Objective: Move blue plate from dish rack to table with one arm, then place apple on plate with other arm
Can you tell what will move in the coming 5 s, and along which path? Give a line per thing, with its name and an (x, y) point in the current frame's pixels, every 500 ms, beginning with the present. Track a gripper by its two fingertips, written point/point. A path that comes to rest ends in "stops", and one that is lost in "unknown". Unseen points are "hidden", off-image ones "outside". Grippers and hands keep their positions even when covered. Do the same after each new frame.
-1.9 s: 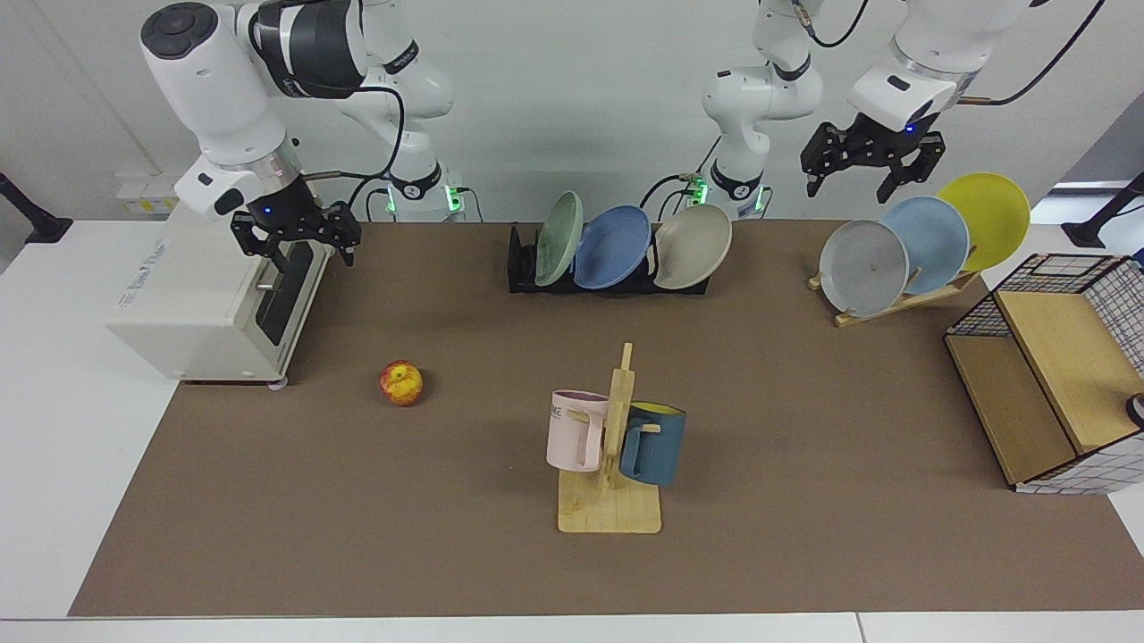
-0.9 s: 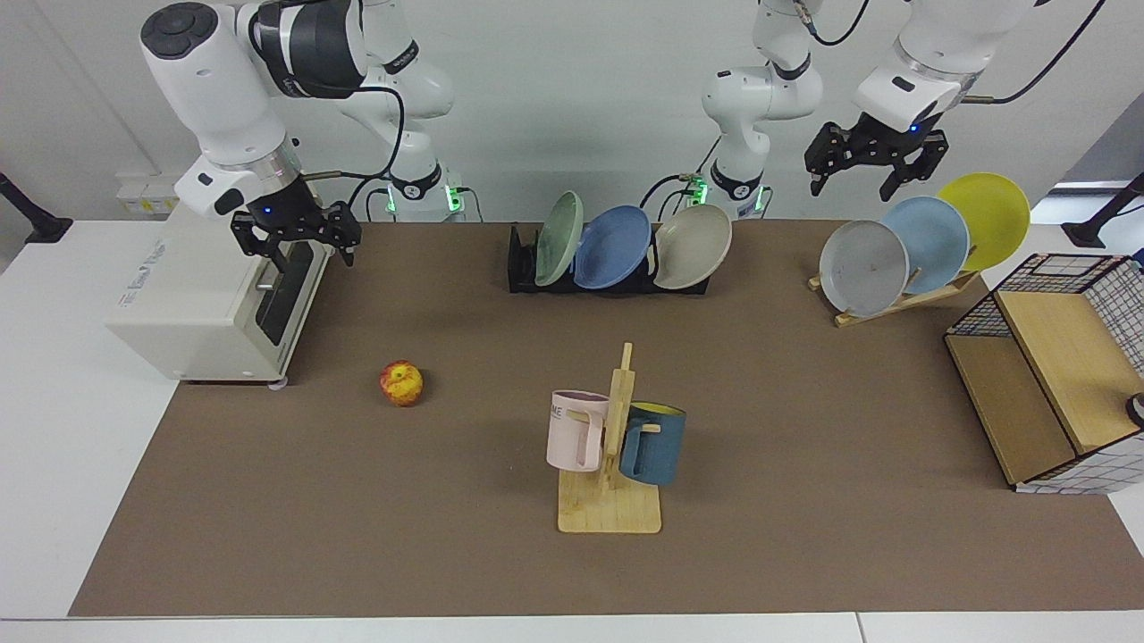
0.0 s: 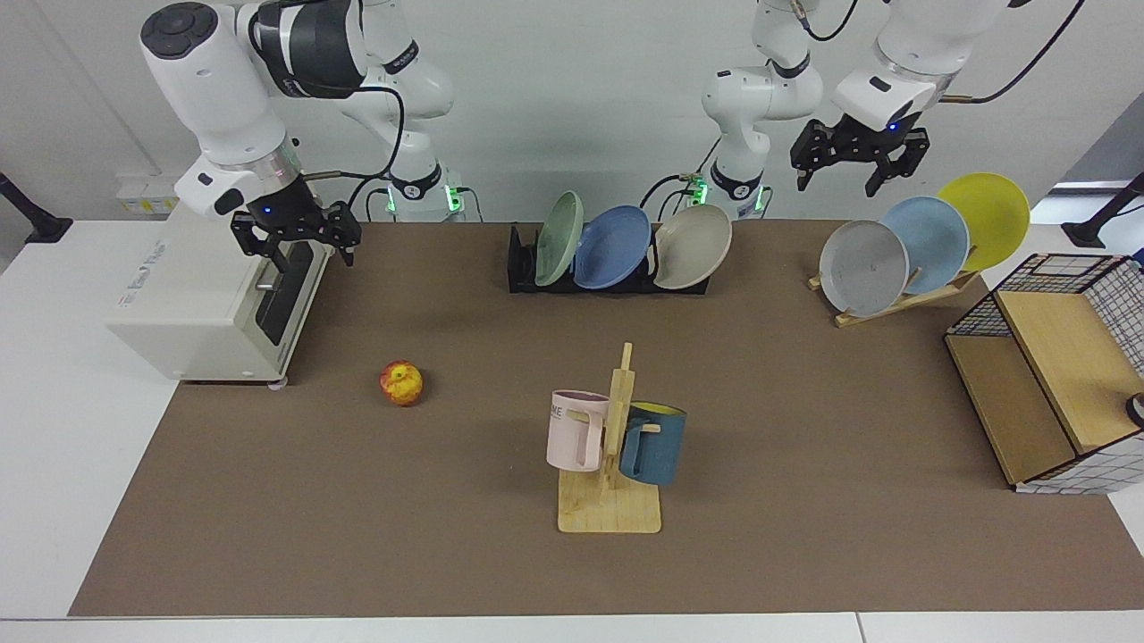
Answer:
blue plate: (611, 246) (611, 246) (611, 246) (611, 246) (608, 246) (631, 246) (651, 267) (657, 309) (640, 339) (608, 355) (595, 363)
robot's left gripper: (800, 187)/(863, 192) (710, 193)/(766, 201) (634, 216)/(680, 223) (616, 236)/(658, 241) (624, 241)/(643, 242) (649, 239)/(656, 239) (677, 252)/(684, 253) (693, 310)/(699, 312) (675, 344)/(680, 346) (639, 364)/(645, 366) (629, 356)/(662, 368)
robot's right gripper: (289, 271)/(350, 264) (289, 271)/(350, 264) (289, 271)/(350, 264) (289, 271)/(350, 264) (289, 271)/(350, 264) (285, 270)/(347, 264) (283, 270)/(345, 265) (286, 272)/(347, 265) (328, 329)/(384, 321) (374, 375)/(425, 365) (377, 381)/(428, 372)

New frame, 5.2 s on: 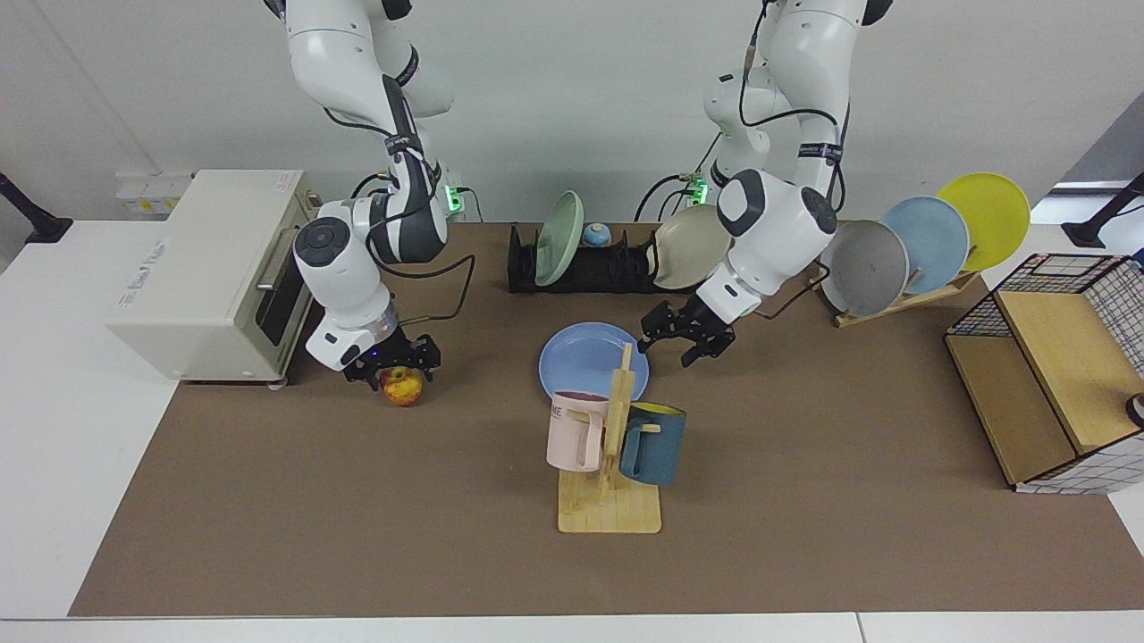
red-yellow apple: (402, 382) (402, 382) (399, 385) (403, 385) (481, 353) (574, 323) (598, 338) (596, 347) stops
robot's left gripper: (639, 352)/(678, 365) (703, 263)/(757, 273) (749, 233)/(808, 239) (760, 230)/(820, 235) (798, 214)/(860, 218) (814, 216)/(878, 218) (819, 214)/(884, 216) stops
robot's right gripper: (379, 388)/(429, 379) (373, 392)/(422, 384) (378, 392)/(424, 383) (396, 389)/(435, 382) (486, 341)/(526, 337) (564, 326)/(603, 321) (580, 347)/(616, 341) (579, 355)/(615, 349) (575, 359)/(613, 351) (551, 358)/(600, 348) (413, 299)/(470, 295)

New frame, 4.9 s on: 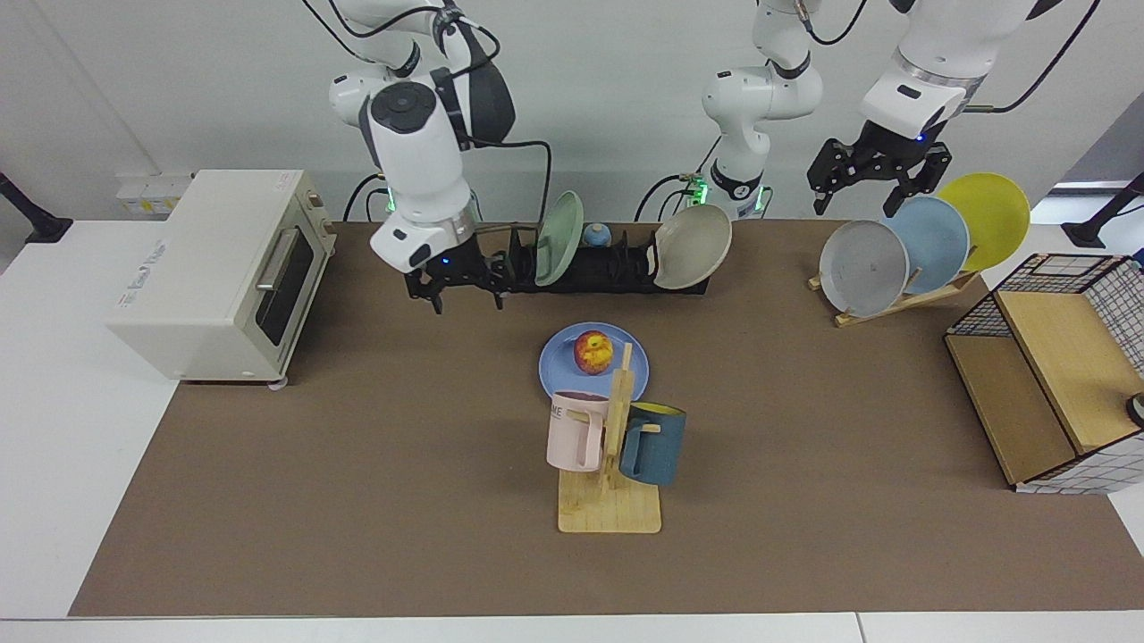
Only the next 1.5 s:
robot's right gripper: (455, 317)/(510, 312) (312, 257)/(371, 255) (289, 255)/(348, 255) (280, 261)/(343, 259)

